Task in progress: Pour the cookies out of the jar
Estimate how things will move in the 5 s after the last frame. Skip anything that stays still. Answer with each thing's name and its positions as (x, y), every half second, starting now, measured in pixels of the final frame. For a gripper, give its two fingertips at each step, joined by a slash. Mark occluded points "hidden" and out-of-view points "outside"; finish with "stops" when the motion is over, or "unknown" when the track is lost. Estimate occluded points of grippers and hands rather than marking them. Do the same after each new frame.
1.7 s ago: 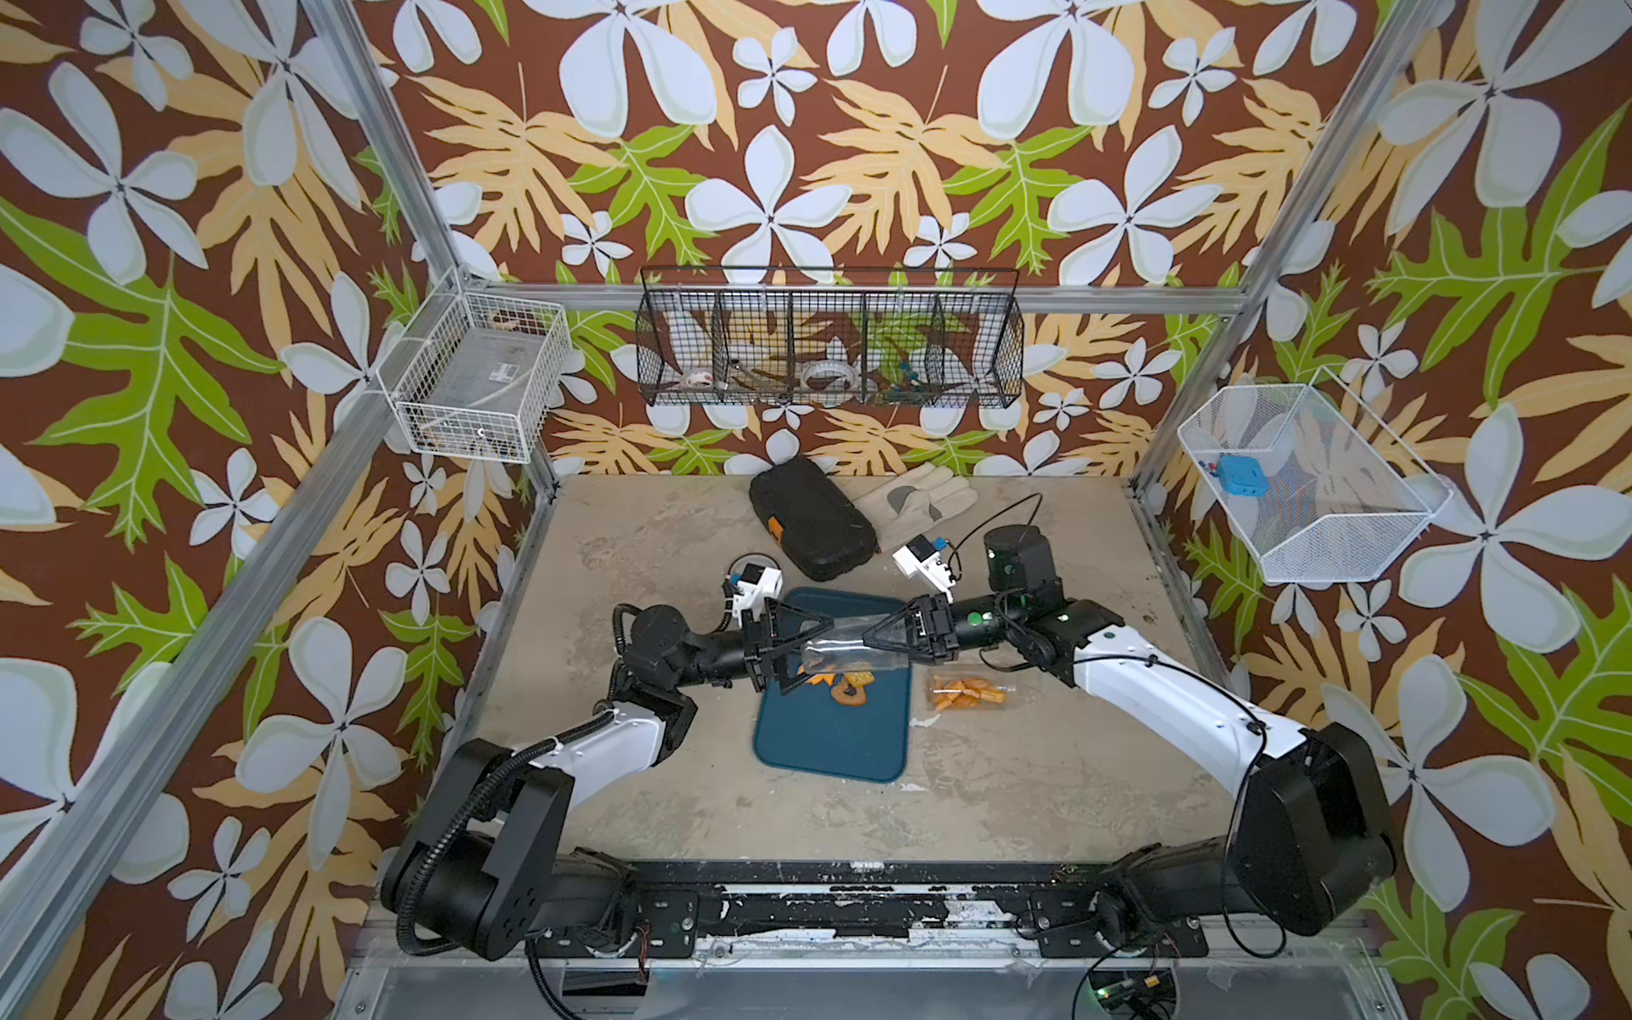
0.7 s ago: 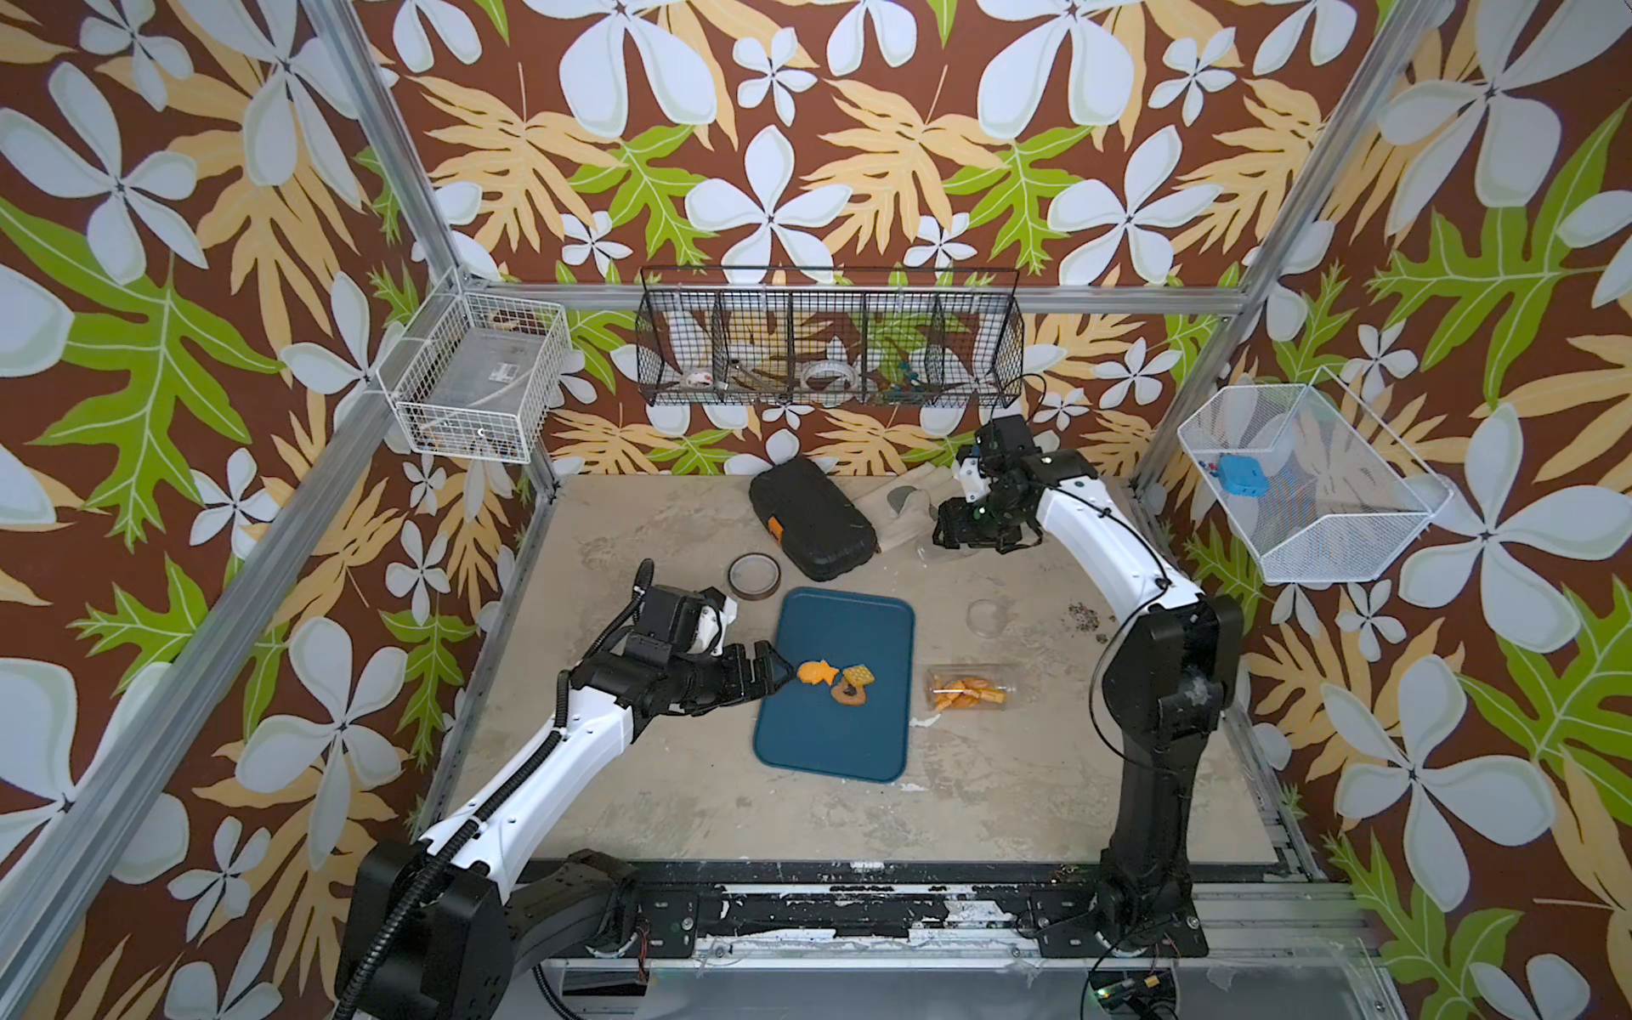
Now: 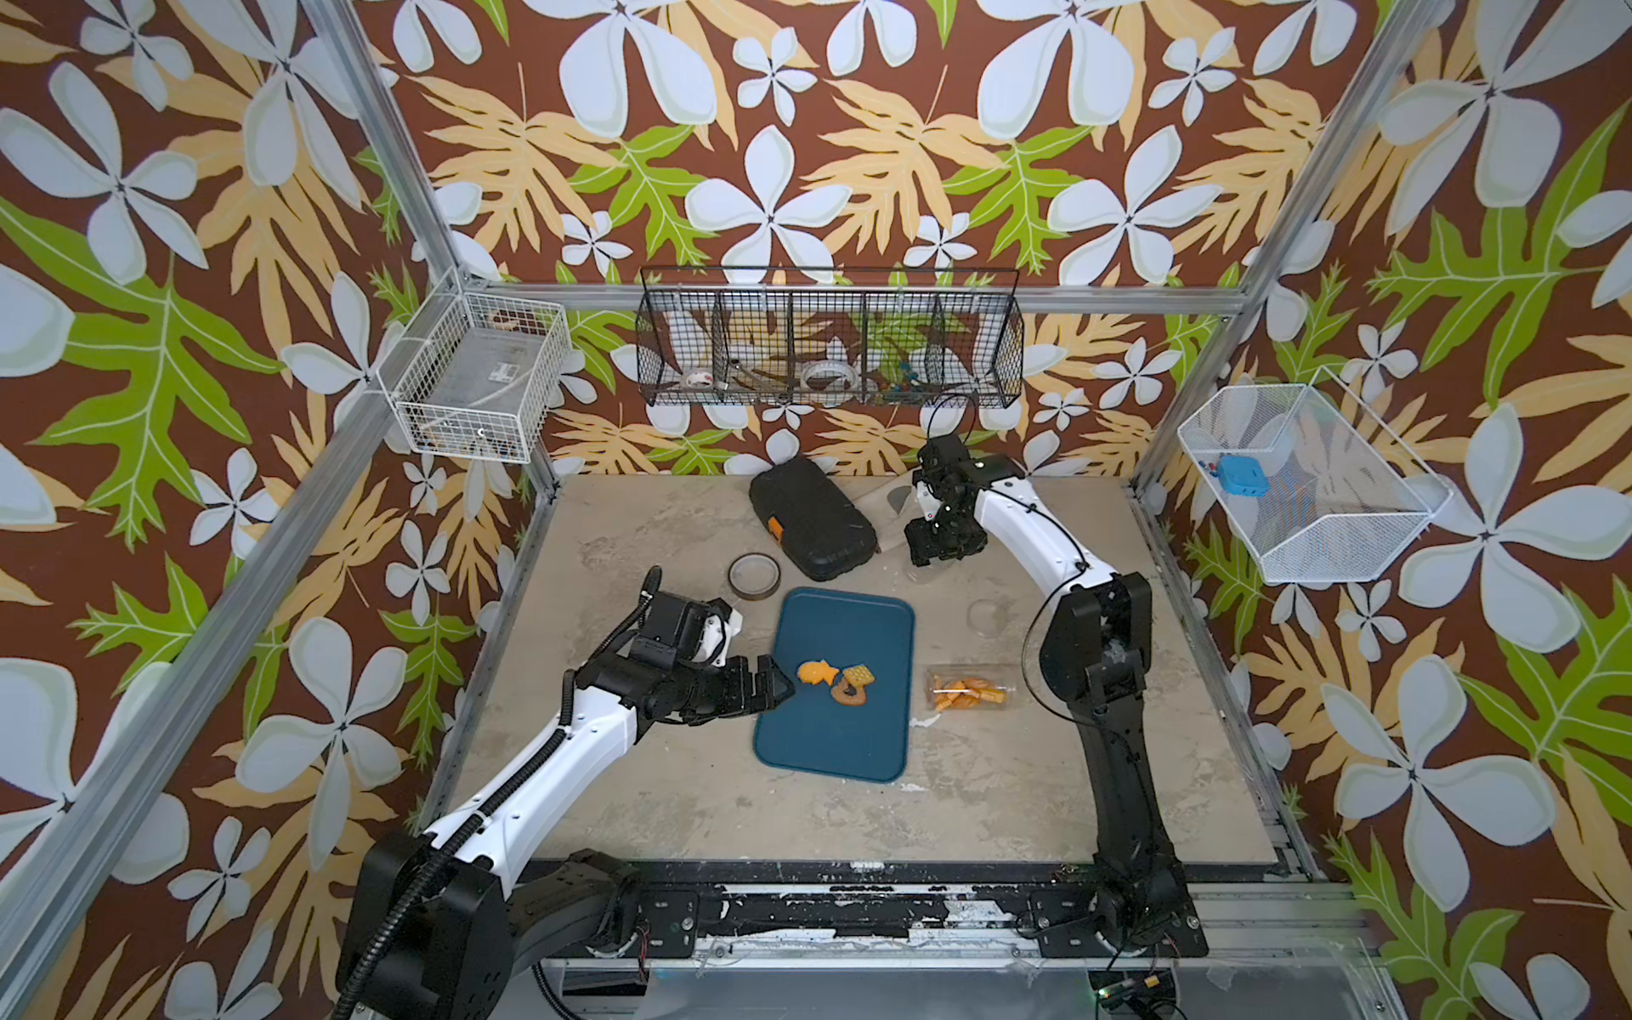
empty clear plastic jar: (918, 548) (914, 554) (913, 562) (915, 568) (903, 579) (872, 626) (836, 666) (819, 687) (814, 695) (810, 705) (801, 691)
robot's left gripper: (740, 701)/(794, 690) (741, 700)/(794, 689) (740, 707)/(794, 696) (739, 714)/(793, 702) (739, 668)/(794, 662) (752, 654)/(795, 713) (789, 627)/(796, 690) (812, 645)/(802, 698) (805, 657)/(796, 696) (801, 659)/(794, 695) (789, 653)/(806, 697)
robot's right gripper: (914, 562)/(948, 553) (898, 557)/(944, 547) (906, 586)/(953, 575) (907, 587)/(940, 580) (900, 605)/(929, 607) (870, 660)/(892, 671) (841, 700)/(863, 707) (811, 718)/(833, 723) (803, 722)/(825, 727) (796, 709)/(825, 716) (834, 599)/(861, 613)

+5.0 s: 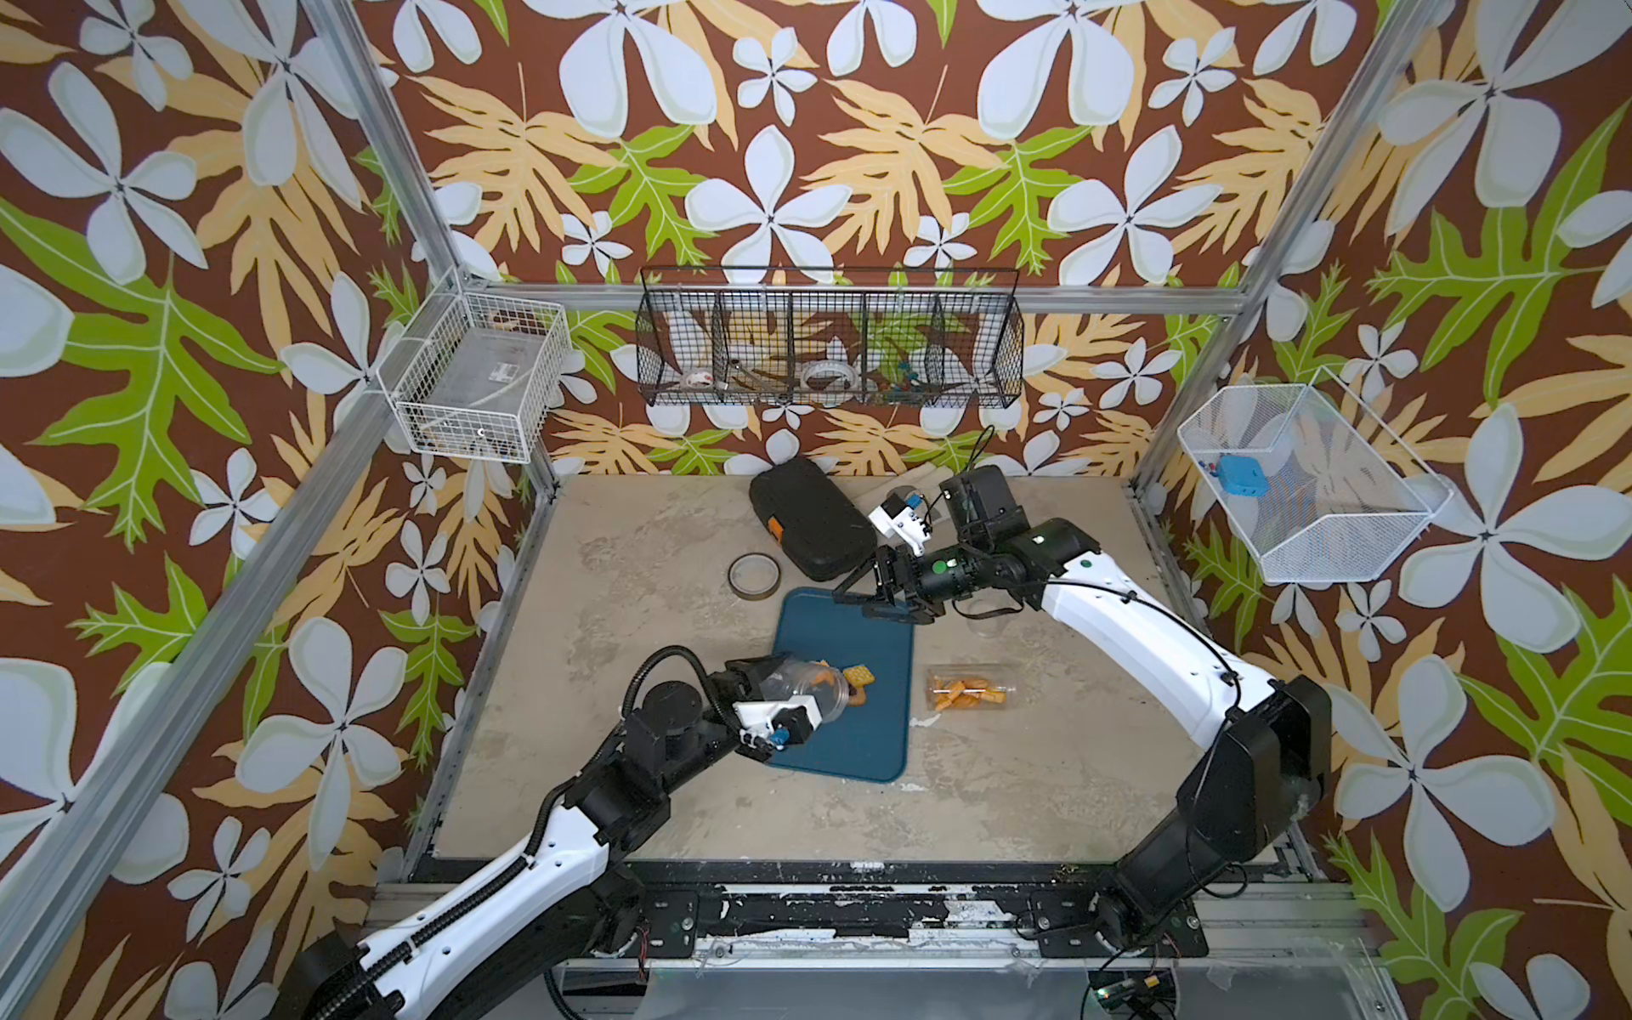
empty clear plastic jar: (801, 691) (755, 678) (736, 672) (735, 671) (738, 672) (738, 670) (734, 660) (734, 657) (734, 655) (732, 643) (732, 640)
robot's left gripper: (789, 653)/(806, 697) (736, 654)/(774, 683) (727, 656)/(767, 683) (726, 656)/(766, 682) (727, 660)/(766, 686) (720, 649)/(772, 683) (670, 622)/(734, 630) (640, 675)/(702, 654) (626, 682)/(692, 661) (650, 670)/(717, 652) (697, 656)/(761, 648)
robot's right gripper: (834, 599)/(861, 613) (832, 628)/(862, 639) (756, 631)/(783, 627) (730, 640)/(756, 632) (745, 645)/(763, 637) (751, 646)/(757, 643) (758, 629)/(764, 626) (750, 631)/(757, 625) (732, 624)/(763, 603) (830, 562)/(880, 550) (961, 647)/(1024, 658)

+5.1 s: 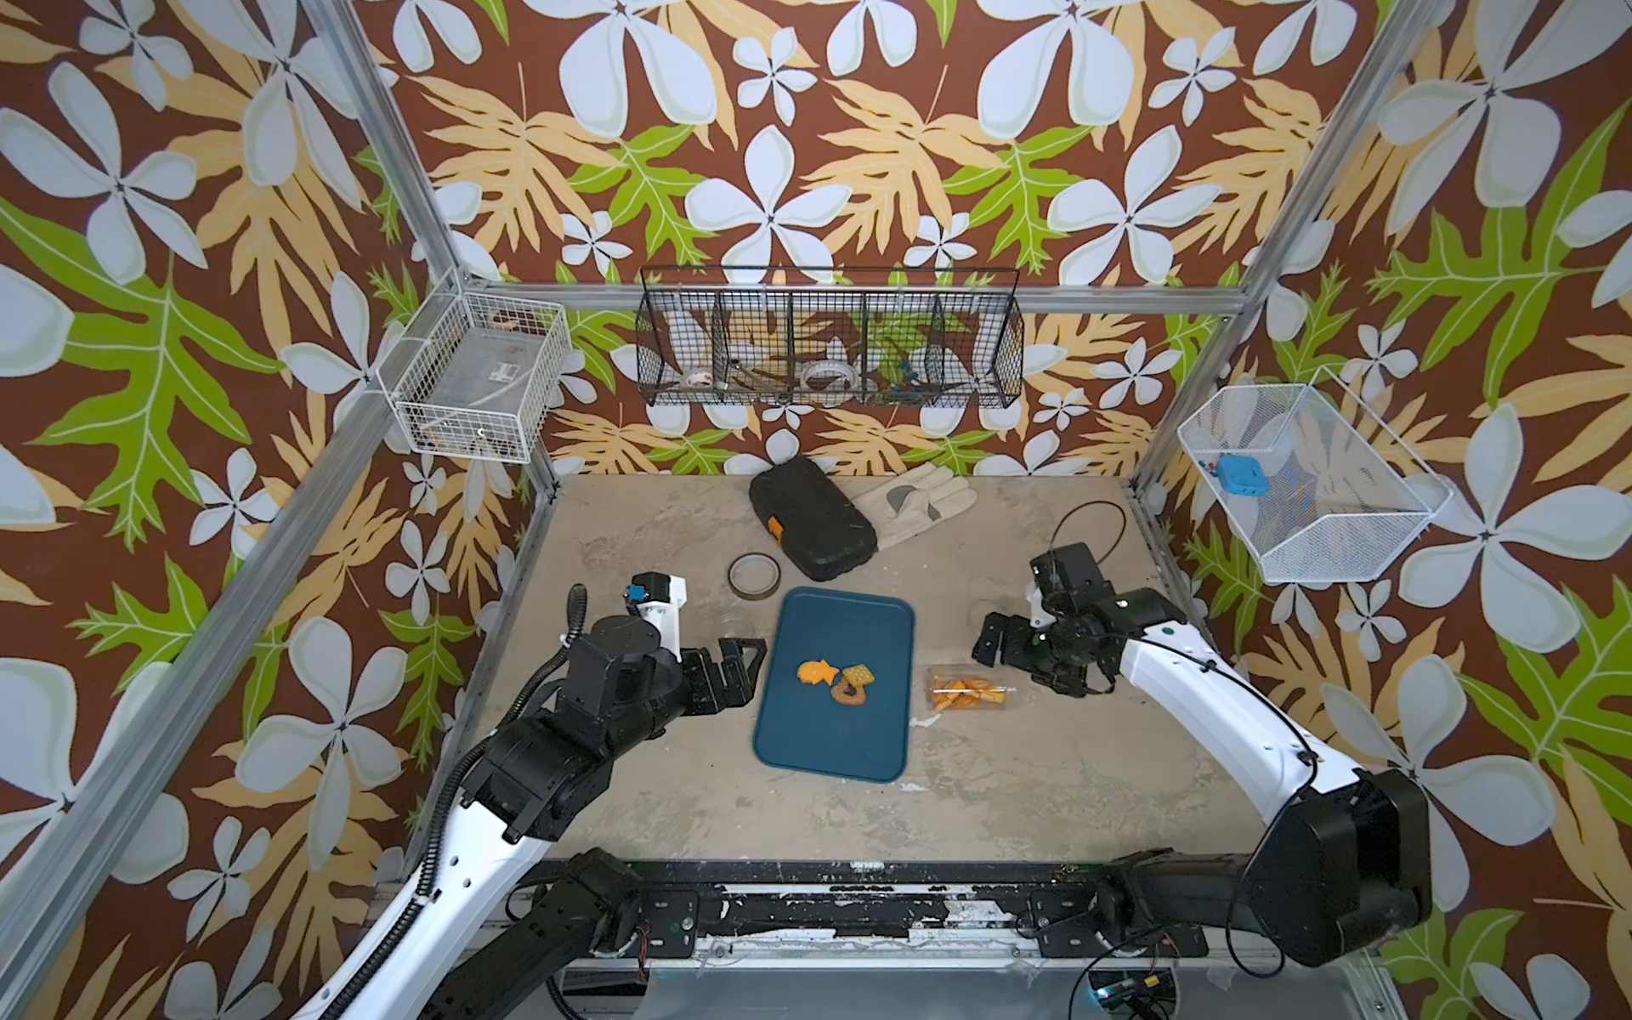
clear jar with orange cookies: (969, 688) (969, 688) (970, 692) (971, 698) (972, 707) (974, 699) (951, 615) (905, 574) (878, 590) (860, 600) (856, 602)
robot's left gripper: (700, 654)/(763, 646) (688, 659)/(752, 652) (675, 660)/(742, 653) (670, 659)/(738, 654) (670, 659)/(738, 655) (675, 662)/(742, 657) (746, 648)/(800, 652) (836, 632)/(865, 641) (864, 616)/(891, 627) stops
robot's right gripper: (974, 655)/(1035, 678) (966, 668)/(1006, 725) (960, 673)/(993, 731) (969, 678)/(997, 723) (969, 686)/(997, 727) (969, 674)/(994, 707) (947, 583)/(970, 609) (899, 536)/(913, 550) (846, 563)/(856, 568) (839, 576)/(848, 580) (835, 575)/(846, 580)

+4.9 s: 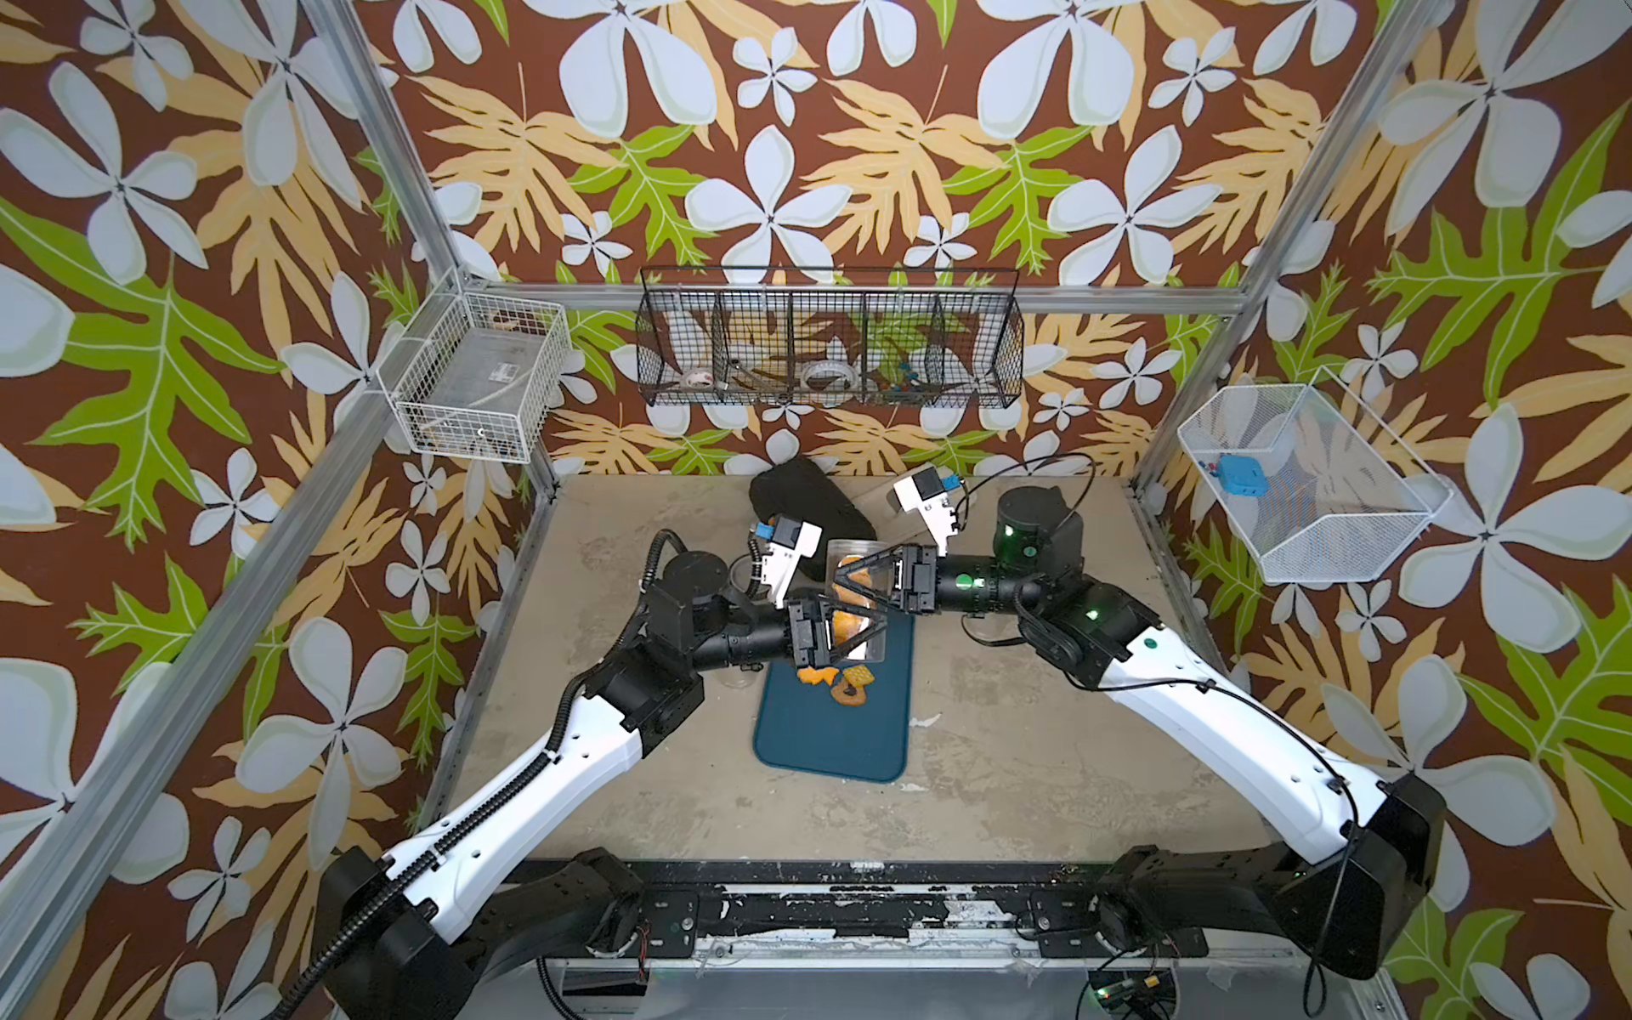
clear jar with orange cookies: (857, 602) (852, 604) (848, 606) (841, 626) (833, 651) (827, 668) (823, 675) (820, 685) stops
robot's left gripper: (865, 612)/(885, 618) (866, 613)/(886, 619) (857, 614)/(878, 624) (825, 623)/(849, 663) (809, 639)/(824, 689) (805, 639)/(820, 690) (800, 646)/(816, 696) (800, 656)/(814, 706) (811, 664)/(823, 715) (816, 684)/(828, 733) (821, 683)/(832, 732)
robot's right gripper: (836, 575)/(847, 580) (834, 572)/(849, 578) (842, 562)/(863, 571) (900, 519)/(929, 539) (846, 614)/(882, 625) (826, 639)/(857, 646) (826, 646)/(854, 653) (826, 664)/(852, 669) (844, 666)/(862, 672) (848, 674)/(861, 674) (857, 681)/(864, 663)

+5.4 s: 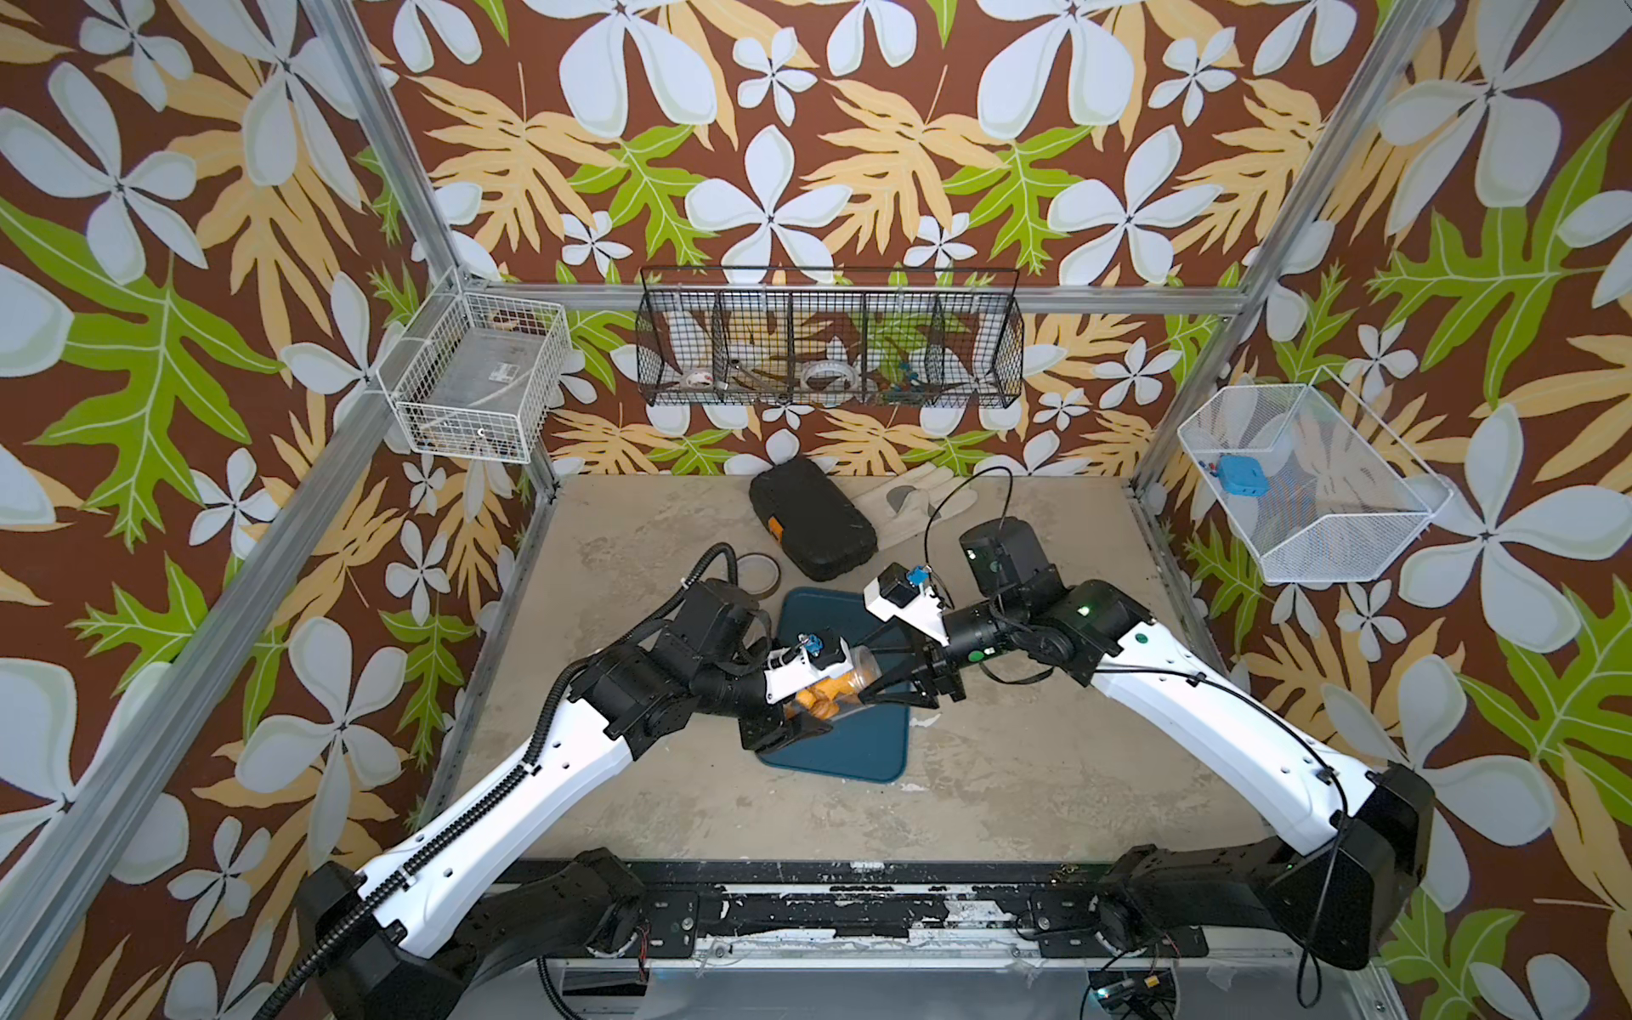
clear jar with orange cookies: (826, 688) (826, 687) (826, 695) (823, 709) (819, 716) (817, 718) (814, 721) (816, 722) (818, 715) (833, 712) (838, 703)
robot's left gripper: (819, 681)/(830, 730) (813, 680)/(827, 726) (813, 690)/(825, 738) (810, 697)/(822, 744) (808, 708)/(821, 753) (811, 723)/(830, 759) (806, 727)/(832, 753) (804, 735)/(837, 755) (807, 731)/(843, 745) (821, 730)/(860, 740) (828, 714)/(865, 726)
robot's right gripper: (862, 692)/(858, 654) (871, 688)/(868, 641) (910, 653)/(924, 615) (948, 664)/(974, 637) (932, 645)/(973, 608) (932, 623)/(978, 591) (930, 630)/(977, 603) (927, 633)/(975, 616) (921, 650)/(965, 637) (893, 694)/(925, 688) (887, 687)/(915, 682)

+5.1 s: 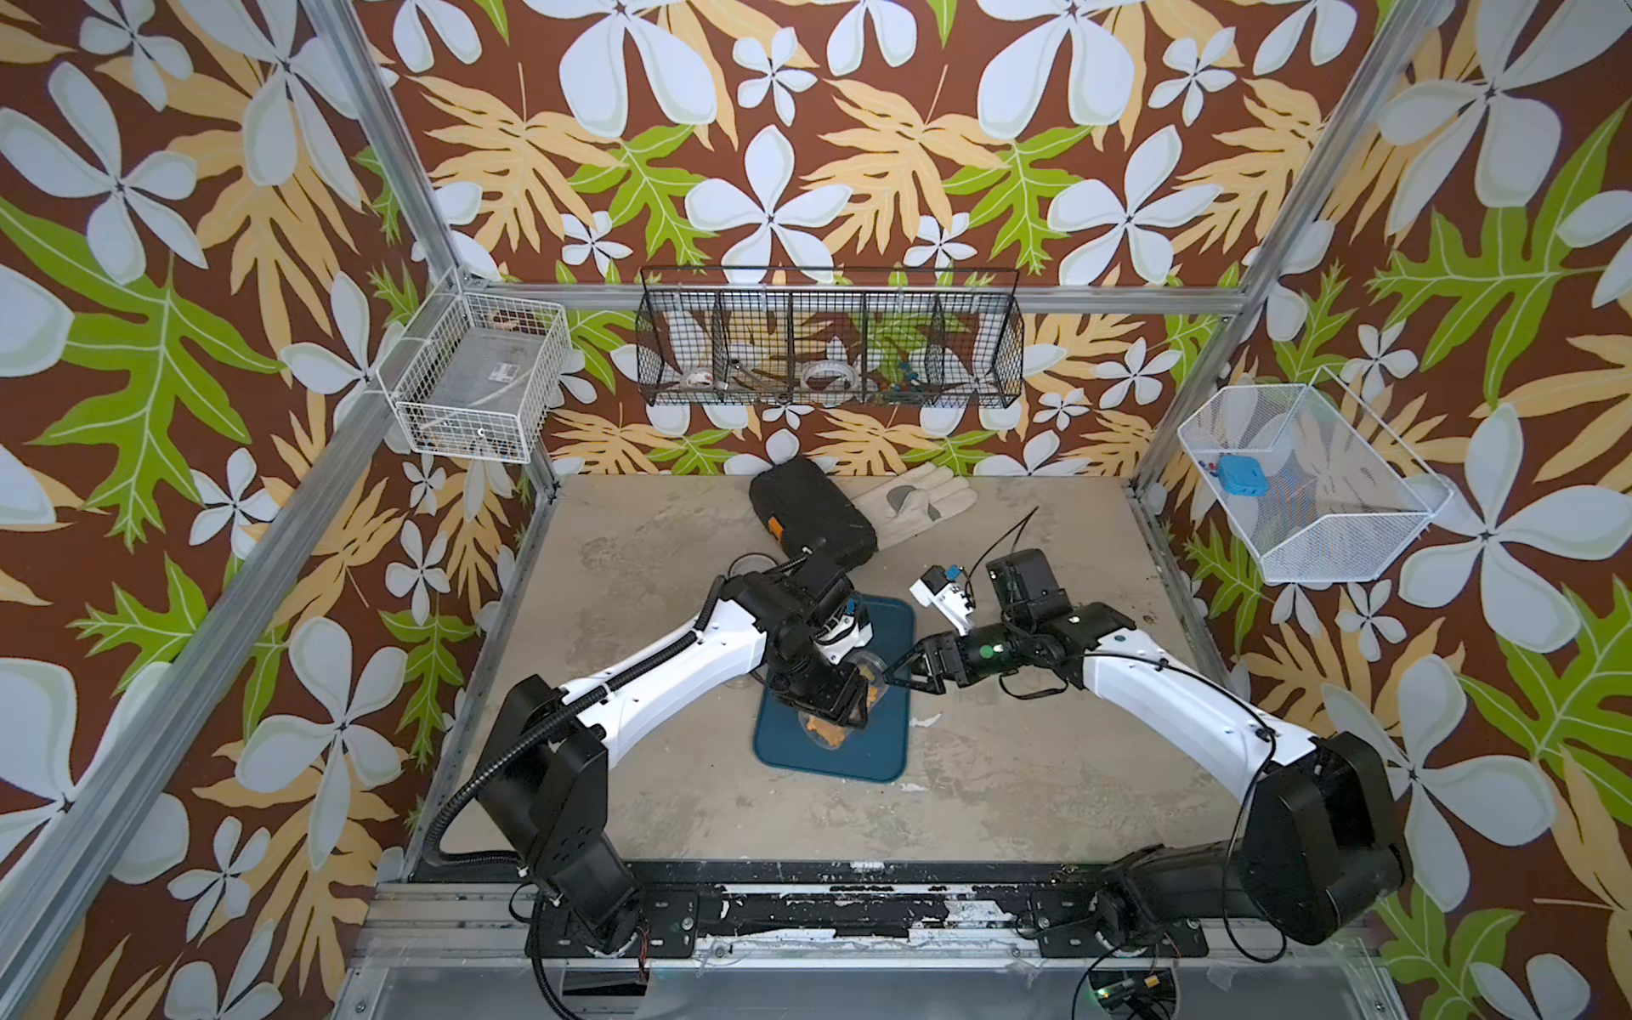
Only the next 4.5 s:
robot's left gripper: (829, 713)/(865, 727) (838, 710)/(871, 728) (827, 721)/(859, 741) (807, 711)/(849, 733) (804, 683)/(851, 716) (801, 666)/(843, 711) (806, 669)/(838, 706) (805, 677)/(833, 710) (793, 694)/(823, 721) (787, 707)/(825, 725)
robot's right gripper: (885, 677)/(910, 670) (869, 675)/(879, 670) (862, 675)/(862, 675) (862, 678)/(863, 678) (868, 657)/(868, 658) (870, 649)/(870, 649) (867, 645)/(867, 645) (863, 642)/(864, 642) (879, 625)/(889, 629) (888, 633)/(900, 635)

